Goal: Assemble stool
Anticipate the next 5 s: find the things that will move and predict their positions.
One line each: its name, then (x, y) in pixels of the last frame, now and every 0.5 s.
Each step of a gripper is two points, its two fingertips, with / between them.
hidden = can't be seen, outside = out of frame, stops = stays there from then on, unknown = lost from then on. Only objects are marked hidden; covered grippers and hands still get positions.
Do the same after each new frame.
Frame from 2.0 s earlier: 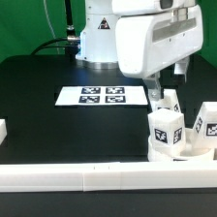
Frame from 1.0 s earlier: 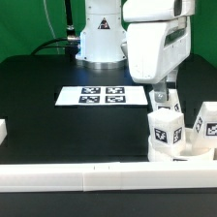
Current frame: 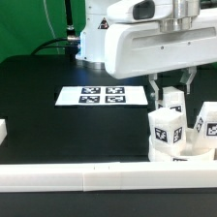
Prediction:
white stool leg: (172, 111) (173, 111) (176, 111) (179, 111) (182, 111) (186, 110) stops
white stool leg: (168, 132) (165, 132) (158, 130) (158, 129) (161, 126) (157, 121) stops
white stool leg: (208, 127) (208, 128) (204, 129) (204, 129) (206, 127) (201, 127) stops
round white stool seat: (182, 148) (181, 148) (179, 148) (179, 148) (181, 147) (179, 145) stops
gripper: (161, 99)/(179, 95) (162, 97)/(184, 96) (166, 96)/(186, 97) (171, 95)/(186, 97) (180, 93)/(185, 99) (187, 92)/(187, 99) (194, 82)/(201, 93) (191, 80)/(212, 87) (184, 84)/outside (179, 86)/outside (183, 91)/outside

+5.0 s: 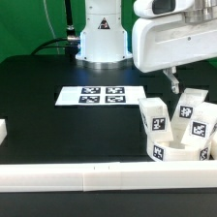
white stool leg: (187, 111) (187, 111) (187, 111) (187, 112) (186, 112) (188, 113) (191, 113) stops
white stool leg: (157, 121) (157, 121) (156, 121) (156, 121) (156, 122) (156, 120) (154, 115) (156, 111) (158, 108) (160, 105) (162, 104)
white stool leg: (200, 127) (200, 127) (200, 127) (200, 127) (201, 127) (199, 128) (193, 127) (186, 125) (179, 124) (173, 122) (169, 121)
round white stool seat: (179, 144) (179, 144) (179, 144) (179, 144) (178, 145) (179, 144) (178, 142) (177, 141) (176, 140) (176, 138) (175, 138)
gripper: (183, 91)/outside (182, 94)/(214, 83) (189, 103)/(202, 90) (186, 104)/(192, 93) (185, 102)/(190, 95) (181, 102)/(196, 97) (181, 100)/(201, 98) (183, 99)/(205, 99) (183, 98)/(204, 100) (190, 96)/(203, 102) (192, 96)/(200, 103)

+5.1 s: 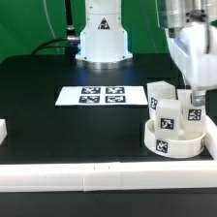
gripper: (193, 97)/(197, 103) (199, 97)/(193, 103) (201, 95)/(192, 103) (204, 80)/(197, 89) (200, 81)/outside (194, 84)/outside (194, 86)/outside (191, 92)/outside (187, 97)/(215, 86) (182, 100)/(211, 90) (193, 97)/(202, 94)

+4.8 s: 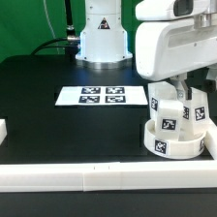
white stool leg: (193, 113) (194, 112) (194, 112) (194, 113) (194, 114) (194, 115) (195, 114) (196, 114) (197, 114) (198, 114) (200, 114)
white stool leg: (169, 121) (169, 121) (169, 121) (166, 122) (163, 122) (164, 122) (167, 122) (167, 122) (166, 121) (165, 120) (164, 119)
gripper: (189, 99)/(206, 92) (197, 96)/(197, 95) (197, 95)/(197, 95) (185, 100)/(212, 92) (181, 104)/(212, 94) (181, 107)/(211, 98) (187, 105)/(204, 100) (187, 102)/(208, 101) (189, 101)/(210, 102) (194, 99)/(208, 103) (199, 98)/(205, 104)

